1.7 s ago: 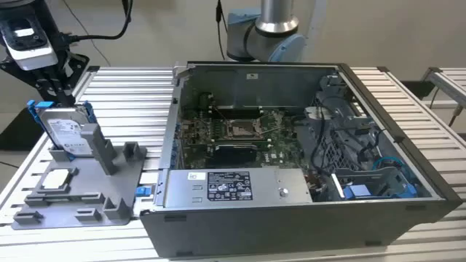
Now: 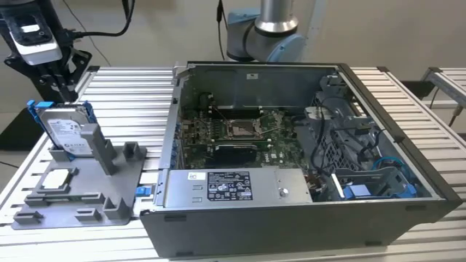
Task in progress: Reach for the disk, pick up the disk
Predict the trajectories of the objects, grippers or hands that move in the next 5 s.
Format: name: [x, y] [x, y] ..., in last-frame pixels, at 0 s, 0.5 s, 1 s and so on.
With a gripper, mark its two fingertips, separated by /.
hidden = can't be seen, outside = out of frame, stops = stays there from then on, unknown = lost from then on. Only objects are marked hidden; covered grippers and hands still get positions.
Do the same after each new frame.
gripper: [74, 101]/[74, 101] [67, 97]/[67, 97] [56, 97]/[56, 97] [45, 98]/[45, 98] [44, 98]/[44, 98] stops

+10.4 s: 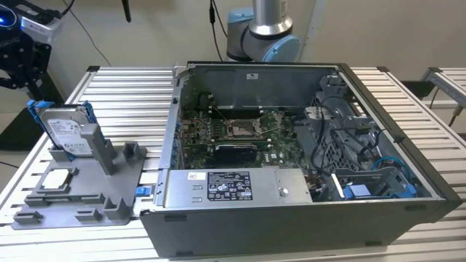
gripper: [39, 100]/[39, 100] [39, 100]/[39, 100] [39, 100]/[39, 100] [39, 101]/[39, 101] [39, 101]/[39, 101] [43, 96]/[34, 104] [53, 85]/[24, 111] [56, 88]/[29, 114] [58, 91]/[32, 117] [59, 94]/[35, 121] [61, 98]/[39, 125]

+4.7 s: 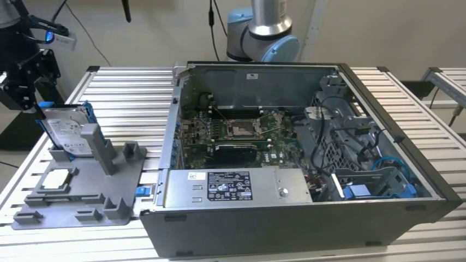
gripper: [60, 96]/[37, 122] [62, 99]/[40, 126] [64, 102]/[43, 129] [66, 106]/[45, 133] [68, 109]/[49, 136] [70, 113]/[52, 140] [71, 114]/[53, 141] [71, 113]/[53, 140] [71, 113]/[52, 140] [69, 119]/[56, 137] [65, 130]/[65, 130]

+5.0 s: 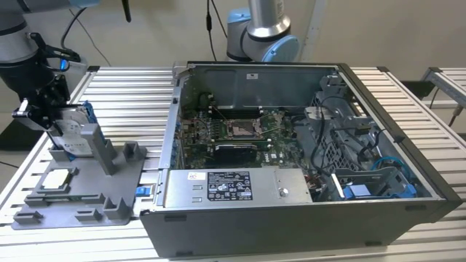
hard disk in blue caddy: [71, 131] [72, 130] [72, 130] [72, 130] [72, 130] [72, 130] [72, 130] [72, 130] [71, 127] [69, 125] [67, 122]

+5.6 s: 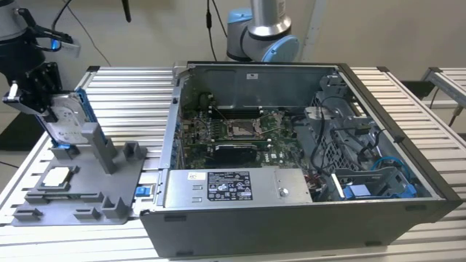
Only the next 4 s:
hard disk in blue caddy: [66, 119] [63, 114] [62, 110] [60, 106] [58, 102] [57, 98] [55, 94] [54, 90] [52, 86]
gripper: [57, 119]/[57, 119] [54, 114]/[54, 114] [51, 109]/[51, 109] [49, 106]/[49, 106] [47, 102]/[47, 102] [44, 98]/[44, 98] [42, 94]/[42, 94] [39, 91]/[39, 91] [37, 87]/[37, 87]

